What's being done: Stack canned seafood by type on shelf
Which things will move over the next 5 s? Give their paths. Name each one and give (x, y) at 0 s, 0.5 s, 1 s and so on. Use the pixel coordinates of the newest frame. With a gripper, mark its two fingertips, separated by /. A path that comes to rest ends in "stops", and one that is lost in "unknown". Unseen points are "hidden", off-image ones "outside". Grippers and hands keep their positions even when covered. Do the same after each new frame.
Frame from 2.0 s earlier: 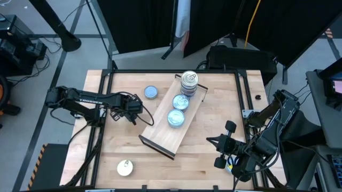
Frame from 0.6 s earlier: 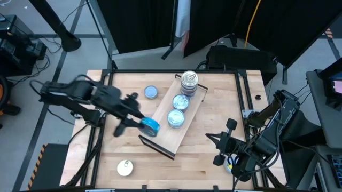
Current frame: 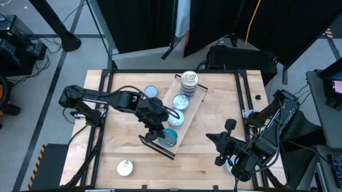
robot's left gripper: (164, 132)/(164, 136) (165, 134)/(165, 138) (163, 131)/(164, 135) (161, 130)/(163, 136) (158, 126)/(161, 133) (159, 119)/(161, 127) (154, 112)/(158, 122) (153, 110)/(158, 120) (155, 102)/(159, 111) stops
robot's right gripper: (206, 134)/(206, 134) (208, 132)/(208, 132) (208, 132)/(208, 132) (208, 132)/(208, 132) (209, 134)/(209, 134) (193, 133)/(193, 133) (176, 134)/(176, 134) (174, 138)/(174, 138) (187, 125)/(187, 125) (187, 116)/(187, 116) (184, 118)/(184, 118)

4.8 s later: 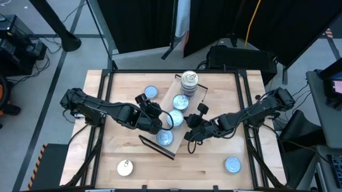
pale green tuna can: (232, 165) (232, 165) (232, 165) (232, 165) (232, 165) (232, 165) (232, 165) (233, 165) (237, 163) (238, 158) (239, 158)
robot's left gripper: (156, 103)/(160, 111) (151, 101)/(155, 109) (150, 102)/(153, 110) (155, 100)/(158, 108) (153, 105)/(156, 114) (151, 106)/(154, 115) (150, 110)/(153, 119) stops
robot's right gripper: (184, 117)/(184, 117) (186, 121)/(186, 121) (217, 146)/(217, 146) (233, 167)/(233, 167) (232, 183)/(232, 183) (237, 175)/(237, 175) (238, 173)/(238, 173) (237, 174)/(237, 174) (235, 173)/(235, 173) (235, 172)/(235, 172) (242, 161)/(242, 161)

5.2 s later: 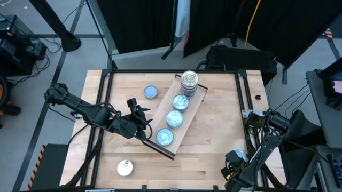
pale green tuna can: (239, 158) (237, 159) (227, 158) (227, 160) stops
robot's right gripper: (238, 164)/(238, 164) (235, 166)/(235, 166) (228, 165)/(228, 165) (227, 165)/(227, 165) (225, 169)/(225, 169) (226, 170)/(226, 170) (225, 170)/(225, 170) (224, 172)/(224, 172) (224, 173)/(224, 173) (225, 171)/(229, 165) (226, 168)/(230, 154)

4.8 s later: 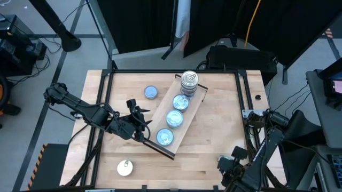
pale green tuna can: (226, 161) (226, 161) (226, 162) (223, 160) (209, 151) (196, 117) (179, 125) (169, 120) stops
robot's left gripper: (150, 111)/(152, 120) (150, 111)/(152, 120) (150, 111)/(152, 120) (150, 111)/(152, 120) (150, 109)/(152, 118) (147, 101)/(150, 109) (132, 90)/(138, 99) (126, 89)/(131, 97) (127, 93)/(130, 102) (126, 98)/(129, 107) (126, 98)/(128, 108)
robot's right gripper: (227, 169)/(232, 156) (226, 167)/(231, 154) (224, 167)/(227, 156) (225, 164)/(227, 160) (209, 154)/(212, 150) (196, 121)/(200, 117) (185, 124)/(187, 119) (166, 120)/(170, 116) (171, 118)/(175, 116) stops

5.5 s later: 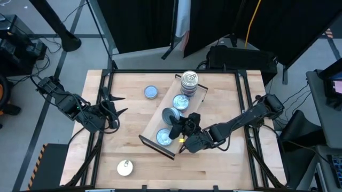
robot's left gripper: (126, 99)/(128, 108) (126, 99)/(128, 108) (126, 99)/(128, 108) (126, 99)/(128, 109) (126, 100)/(128, 109) (126, 99)/(128, 108) (124, 82)/(129, 90) (138, 75)/(138, 76) (142, 83)/(142, 84) (143, 90)/(143, 90) (143, 91)/(143, 91)
robot's right gripper: (170, 116)/(174, 114) (172, 115)/(176, 114) (170, 115)/(177, 113) (169, 117)/(179, 113) (170, 116)/(181, 112) (173, 116)/(183, 110) (179, 120)/(188, 109) (190, 118)/(201, 105) (193, 114)/(204, 101) (194, 106)/(206, 95) (195, 106)/(206, 94)

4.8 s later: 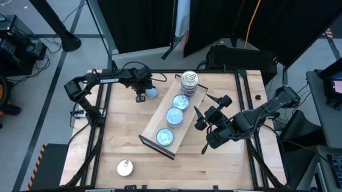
silver seafood can: (151, 92) (151, 92) (150, 92) (144, 92) (144, 92) (144, 92) hidden hidden hidden hidden (144, 85)
robot's left gripper: (143, 91)/(143, 91) (144, 91)/(144, 92) (142, 94)/(142, 95) (135, 99)/(135, 99) (137, 91)/(137, 92) (144, 87)/(137, 93) (148, 91)/(138, 94) (150, 92)/(140, 93) (149, 90)/(142, 91) (146, 87)/(142, 89) (140, 81)/(140, 86)

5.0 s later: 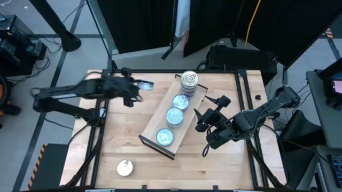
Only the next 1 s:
silver seafood can: (144, 85) (152, 99) (160, 112)
robot's left gripper: (140, 81)/(140, 86) (134, 79)/(134, 86) (153, 103)/(152, 108)

